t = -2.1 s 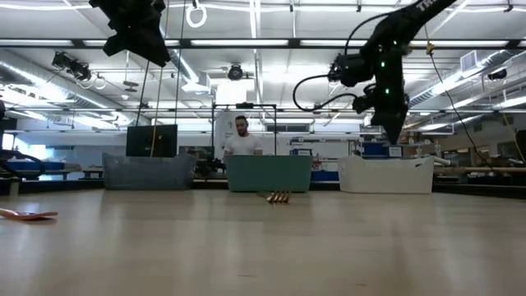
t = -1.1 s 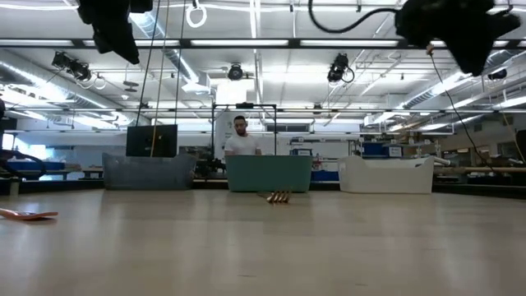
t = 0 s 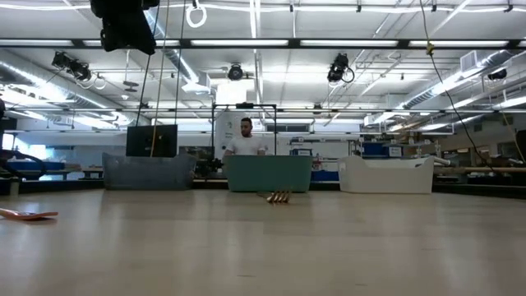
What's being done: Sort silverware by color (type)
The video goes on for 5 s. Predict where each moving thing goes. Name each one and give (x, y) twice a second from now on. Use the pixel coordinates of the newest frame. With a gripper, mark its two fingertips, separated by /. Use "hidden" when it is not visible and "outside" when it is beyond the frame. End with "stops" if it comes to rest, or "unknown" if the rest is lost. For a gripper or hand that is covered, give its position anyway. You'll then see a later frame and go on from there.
robot's left gripper: (153, 54)/(154, 47) (152, 54)/(155, 47) (152, 54)/(155, 47) (152, 56)/(155, 48) (158, 74)/(161, 68) (158, 81)/(161, 75) stops

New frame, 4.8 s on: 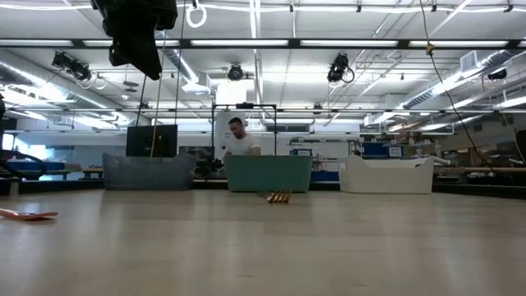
silver fork: hidden hidden hidden hidden hidden hidden (334, 58) (282, 40) (276, 45) (275, 46) (266, 53)
robot's left gripper: (157, 79)/(159, 73) (157, 79)/(159, 73) (157, 79)/(159, 73) (157, 79)/(159, 73) (157, 79)/(158, 74) (159, 78)/(161, 72) (220, 30)/(222, 22) (244, 43)/(247, 36) (264, 62)/(268, 56) (276, 71)/(280, 66) (274, 71)/(274, 71)
robot's right gripper: outside outside outside outside outside outside (331, 57)/(331, 57) (282, 37)/(283, 37) (278, 42)/(278, 42) (277, 41)/(277, 41) (274, 39)/(277, 43)

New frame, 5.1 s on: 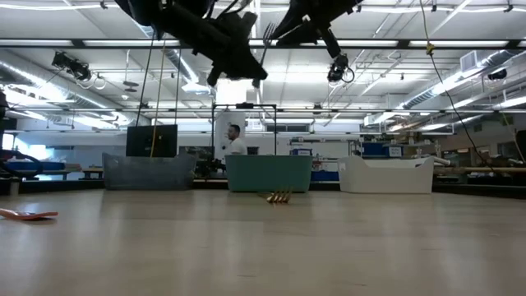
silver fork: (264, 54) (166, 125) (160, 137) hidden hidden hidden hidden hidden hidden hidden hidden
robot's left gripper: (268, 75)/(268, 74) (160, 131)/(160, 131) (141, 151)/(142, 151) (127, 153)/(131, 154) (96, 134)/(104, 132) (6, 121)/(17, 119) outside outside outside outside outside
robot's right gripper: (274, 39)/(278, 45) (281, 55)/(286, 59) (290, 66)/(295, 70) (288, 67)/(293, 70) (294, 73)/(298, 76) (292, 76)/(297, 79) (288, 74)/(293, 78) (283, 60)/(287, 66) (281, 53)/(285, 59) stops

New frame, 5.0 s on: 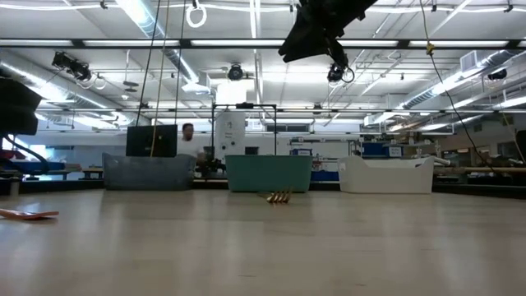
dark bronze fork: hidden (45, 89) (104, 76) (201, 54) (247, 44) (247, 45) (255, 69) (265, 100) hidden hidden hidden
robot's left gripper: outside outside (169, 74)/(170, 74) (240, 45)/(240, 45) (247, 33)/(247, 33) (247, 33)/(248, 32) (248, 41)/(251, 39) (220, 55)/(225, 53) (200, 75)/(206, 74) (170, 93)/(172, 92) (125, 95)/(120, 92)
robot's right gripper: (281, 54)/(286, 61) (281, 53)/(285, 60) (271, 38)/(275, 46) (266, 37)/(270, 44) (253, 49)/(257, 54) (244, 53)/(248, 58) (252, 71)/(253, 71) (280, 135)/(280, 135) (286, 154)/(286, 152) (295, 113)/(296, 111) (310, 53)/(313, 52)

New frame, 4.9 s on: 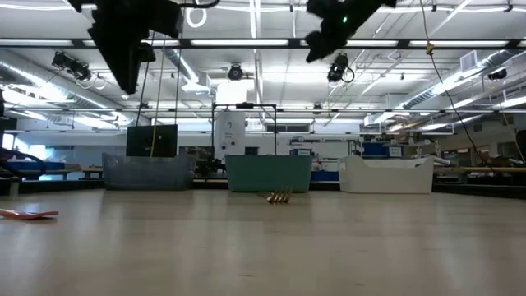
red-handled fork: (20, 215) (20, 215) (20, 215) (29, 212) (38, 210) (156, 128) (273, 56) (284, 39) (282, 41) (281, 43) (308, 68)
robot's left gripper: (132, 94)/(128, 91) (47, 139)/(32, 137) outside outside outside (171, 132)/(171, 132) (273, 54)/(273, 54) (284, 47)/(284, 47) (281, 49)/(281, 49) (282, 50)/(282, 50) (277, 59)/(281, 57)
robot's right gripper: (307, 64)/(310, 62) (319, 26)/(321, 27) (317, 31)/(320, 33) (318, 36)/(321, 38) (318, 37)/(321, 39) (314, 45)/(318, 48) (305, 44)/(307, 46) (289, 33)/(291, 35) (284, 37)/(287, 40) (279, 40)/(280, 42) (297, 60)/(297, 60)

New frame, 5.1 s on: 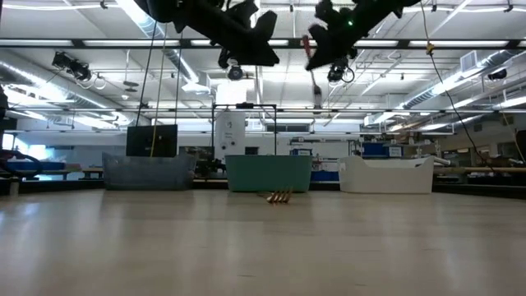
red-handled fork: (312, 72) (351, 117) (384, 156) hidden hidden hidden hidden hidden hidden hidden hidden
robot's left gripper: (275, 61)/(280, 59) (274, 97)/(279, 97) (275, 115)/(279, 116) (274, 130)/(276, 131) (286, 152)/(282, 155) (271, 166)/(263, 170) (274, 191)/(267, 196) (275, 190)/(267, 195) (256, 199)/(252, 201) (273, 181)/(270, 183) (275, 184)/(268, 189)
robot's right gripper: (305, 67)/(305, 67) (358, 122)/(358, 122) (382, 150)/(382, 148) (392, 135)/(392, 131) (380, 112)/(383, 110) (375, 112)/(379, 110) stops

